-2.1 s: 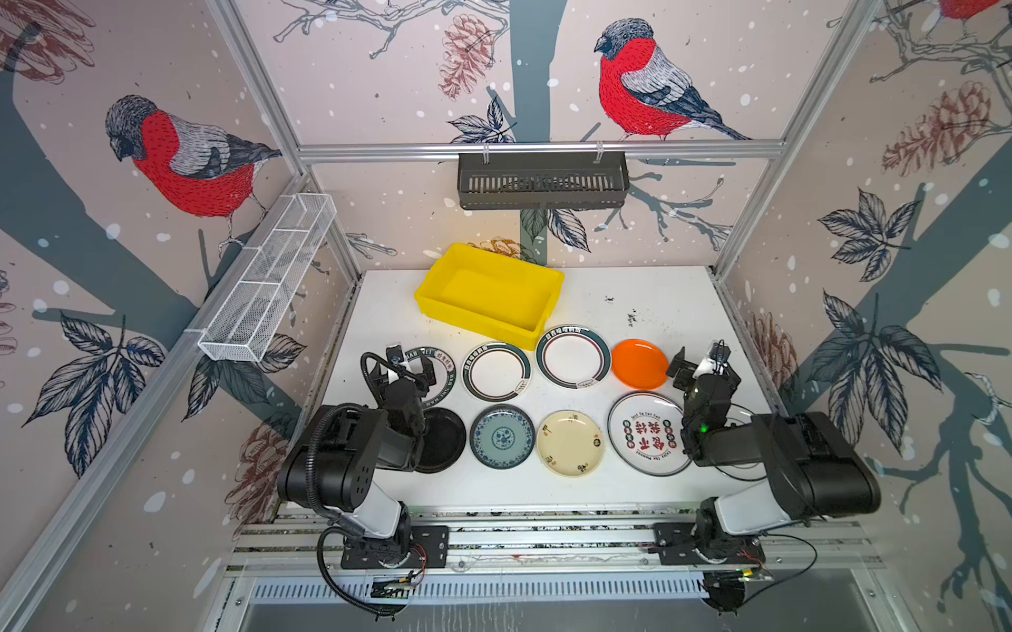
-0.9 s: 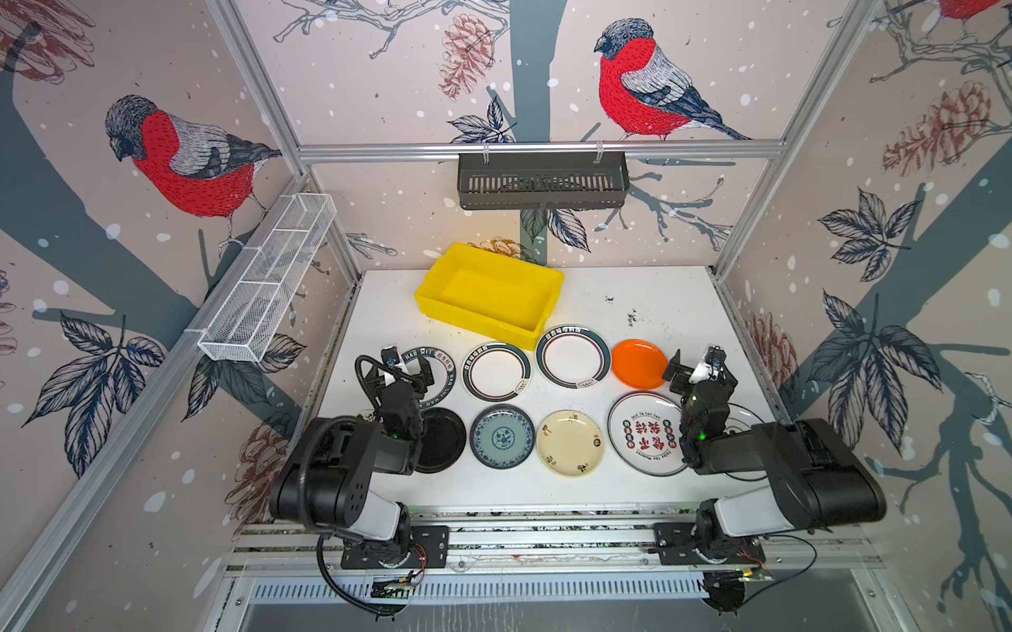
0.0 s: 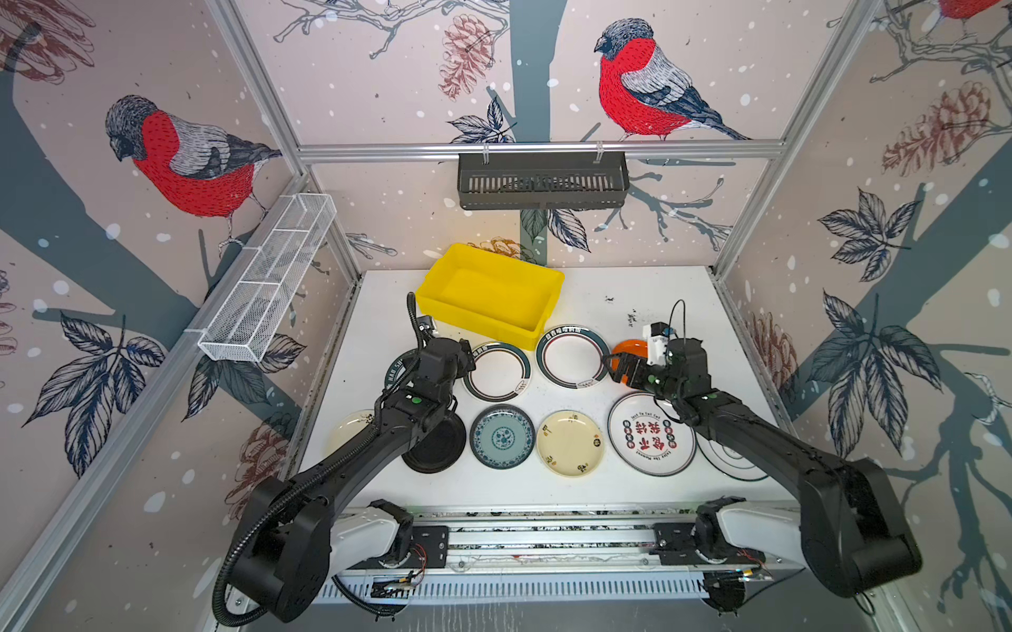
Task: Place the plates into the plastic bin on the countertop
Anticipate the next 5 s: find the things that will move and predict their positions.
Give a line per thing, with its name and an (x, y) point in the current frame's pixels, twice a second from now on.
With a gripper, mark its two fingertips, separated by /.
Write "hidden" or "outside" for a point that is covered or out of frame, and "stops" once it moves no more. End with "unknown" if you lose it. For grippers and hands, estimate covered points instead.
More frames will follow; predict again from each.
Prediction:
white plate with green and red rim: (572, 357) (572, 357) (572, 357) (572, 357) (572, 355) (574, 353) (577, 351) (588, 343) (600, 335) (595, 334) (587, 330)
robot's left gripper: (422, 352)/(461, 342) (427, 353)/(467, 344) (425, 353)/(465, 344) (424, 354)/(464, 345) (426, 356)/(465, 347) (427, 358)/(466, 350) (427, 359)/(467, 351) (434, 358)/(472, 351) (470, 346)/(503, 343) (511, 339)/(536, 335) (539, 338)/(554, 335)
robot's right gripper: (604, 358)/(627, 365) (589, 371)/(608, 382) (586, 383)/(598, 393) (587, 380)/(597, 388) (592, 375)/(599, 382) (593, 378)/(596, 381) (596, 376)/(596, 377) (615, 362)/(615, 363) (626, 357)/(627, 358) (619, 358)/(619, 358) (613, 355)/(614, 356)

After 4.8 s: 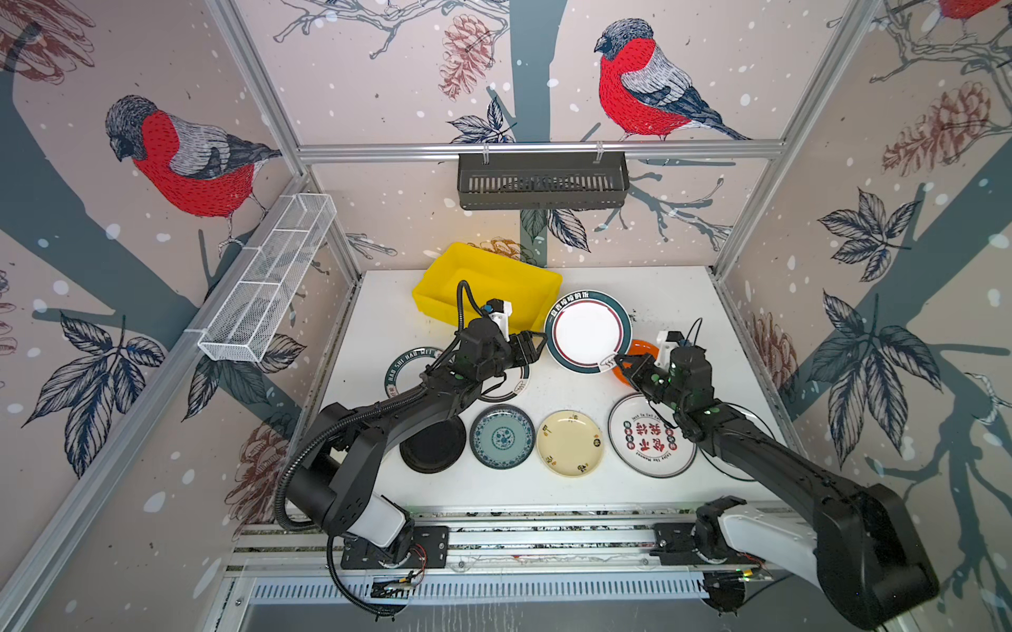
white plate with green and red rim: (588, 332) (585, 327) (582, 325) (575, 316) (528, 280) (501, 276) (500, 286) (509, 294) stops
robot's left gripper: (531, 340)/(548, 336) (546, 335)/(556, 333) (552, 332)/(554, 332) (546, 324)/(548, 324) (499, 288)/(500, 287) (474, 279)/(476, 279) (476, 289)/(478, 289) (477, 294)/(489, 291) (480, 294)/(497, 292) (483, 289)/(510, 288) (503, 316)/(533, 319)
robot's right gripper: (616, 357)/(617, 357) (614, 353)/(614, 354) (615, 354)/(615, 355) (612, 346)/(624, 359) (629, 351)/(647, 366) (629, 361)/(648, 374) (639, 362)/(658, 375) (641, 360)/(660, 375) (639, 360)/(658, 375) (657, 366)/(681, 389) (662, 385)/(687, 409)

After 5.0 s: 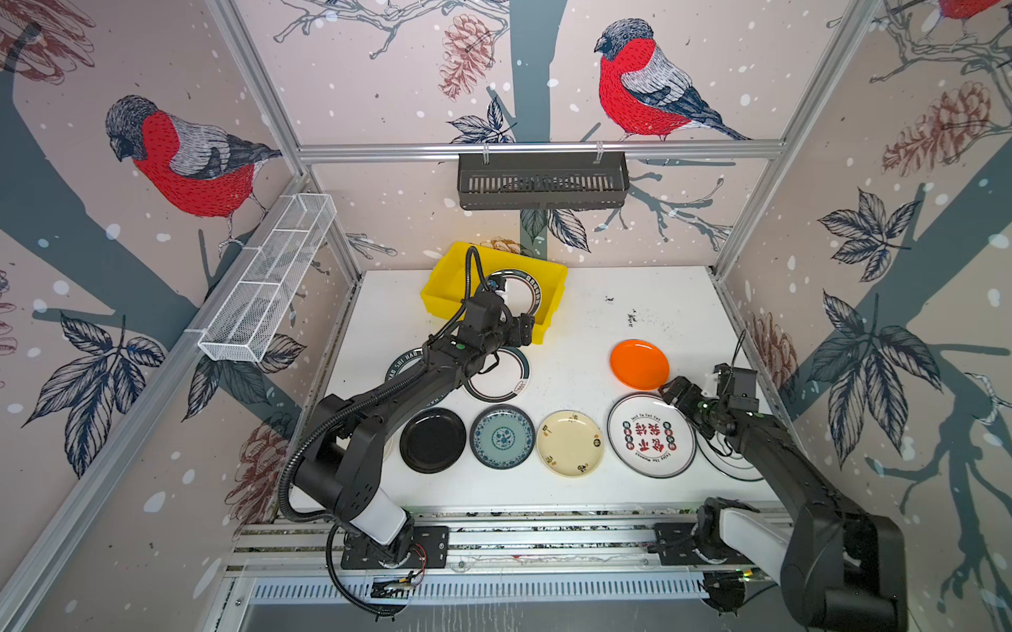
orange plate: (640, 363) (640, 363) (640, 363) (640, 363) (639, 363) (639, 362) (638, 361) (637, 359) (637, 353) (626, 349) (612, 349)
robot's left gripper: (503, 316)/(533, 319) (519, 324)/(553, 330) (520, 320)/(554, 324) (523, 319)/(556, 323) (521, 319)/(556, 323) (521, 322)/(555, 326) (518, 323)/(553, 328) (518, 328)/(552, 332) (518, 326)/(552, 331) (540, 337)/(567, 340) (561, 339)/(577, 340)
robot's right gripper: (662, 385)/(687, 409) (663, 379)/(679, 395) (664, 372)/(677, 386) (660, 369)/(670, 381) (654, 370)/(663, 381) (656, 372)/(662, 379) (659, 370)/(663, 375) (662, 371)/(662, 372) (665, 363)/(666, 364) (650, 362)/(651, 363) (635, 361)/(636, 361)

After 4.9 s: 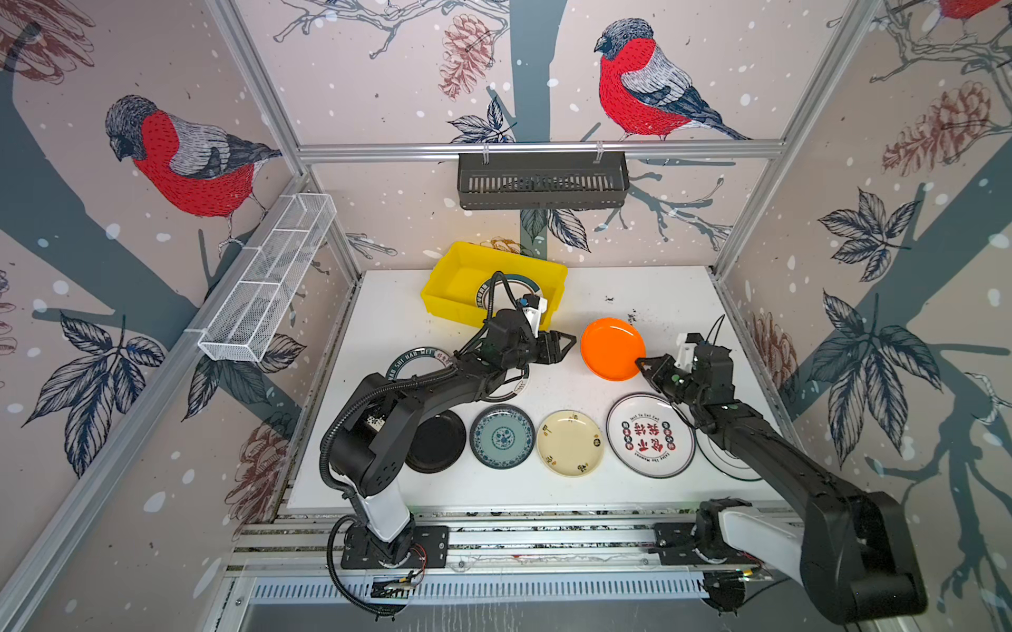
orange plate: (613, 349) (607, 349) (599, 348) (595, 346) (592, 340) (583, 321) (546, 290) (513, 277) (500, 280) (504, 288) (507, 292)
robot's left gripper: (560, 339)/(576, 340) (567, 341)/(578, 341) (572, 344)/(579, 343) (575, 341)/(577, 341) (571, 335)/(573, 335) (566, 318)/(568, 318) (525, 286)/(527, 285) (491, 272)/(494, 272) (485, 276)/(488, 276) (490, 286)/(492, 285) (488, 288)/(498, 285)
robot's right gripper: (638, 360)/(638, 360) (631, 360)/(632, 360) (624, 356)/(625, 357) (615, 350)/(623, 356) (610, 346)/(628, 356) (607, 341)/(628, 347) (607, 327)/(630, 328) (608, 329)/(632, 329) (608, 336)/(633, 337) stops

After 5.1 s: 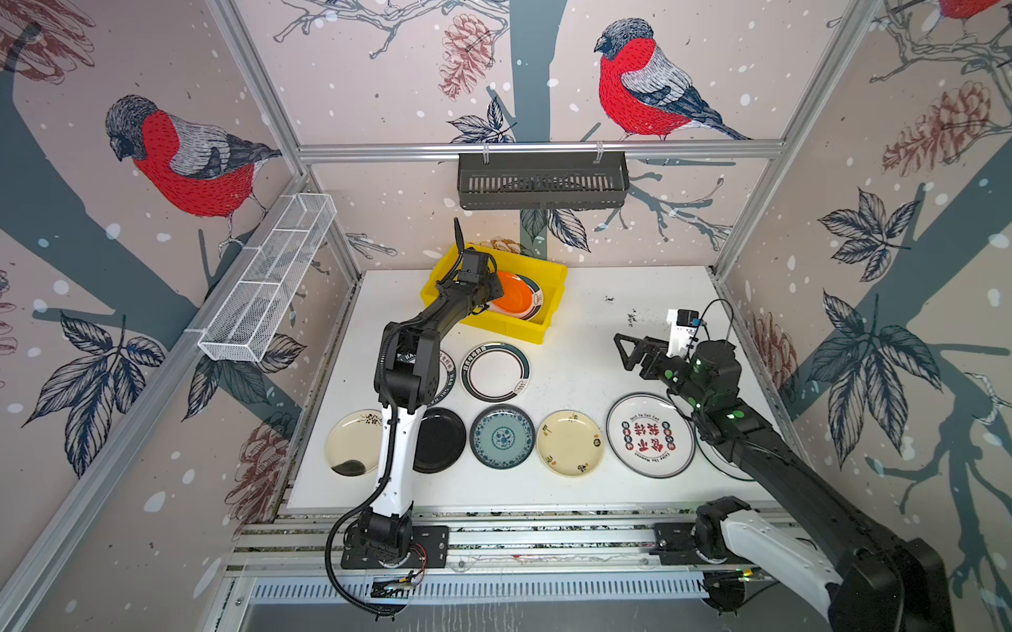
white plate with red characters: (650, 434) (650, 434) (650, 434) (650, 434) (650, 434) (650, 434) (650, 434) (648, 434) (643, 428) (638, 419) (636, 414)
robot's left gripper: (487, 289)/(499, 284) (484, 288)/(505, 282) (486, 290)/(511, 283) (486, 305)/(520, 302) (504, 333)/(538, 337) (506, 336)/(541, 341) (510, 341)/(544, 345) (510, 342)/(544, 346) (512, 340)/(546, 344) (518, 343)/(551, 347) (524, 343)/(558, 346)
robot's right gripper: (616, 338)/(642, 340) (630, 340)/(658, 348) (657, 352)/(686, 371) (661, 365)/(690, 386) (654, 392)/(682, 414) (644, 414)/(676, 438) (657, 426)/(690, 455) (649, 435)/(680, 465) (642, 430)/(669, 461) (643, 424)/(660, 452) (647, 428)/(657, 448)

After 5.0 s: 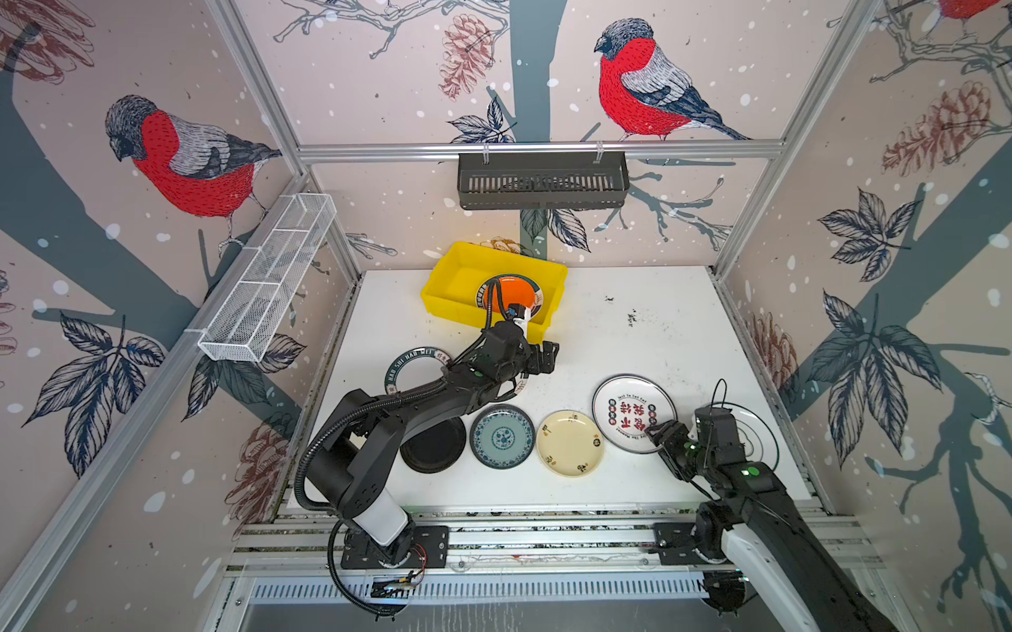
white plate with red characters: (636, 414) (636, 414) (634, 412) (632, 409) (629, 404) (629, 397) (629, 393) (624, 383) (609, 367) (601, 358) (597, 355)
robot's left gripper: (524, 343)/(558, 346) (526, 343)/(560, 347) (527, 344)/(561, 348) (528, 345)/(562, 349) (529, 345)/(563, 349) (529, 345)/(563, 349) (529, 347)/(563, 352) (532, 346)/(565, 351) (541, 353)/(571, 356) (550, 357)/(572, 357) (559, 356)/(567, 356)
robot's right gripper: (647, 428)/(657, 448) (647, 431)/(655, 446) (649, 432)/(655, 444) (651, 433)/(655, 440) (652, 432)/(653, 433) (652, 425)/(652, 426) (653, 422)/(653, 423) (650, 408)/(650, 409) (634, 387)/(635, 388) (624, 380)/(625, 381) (619, 380)/(619, 381)

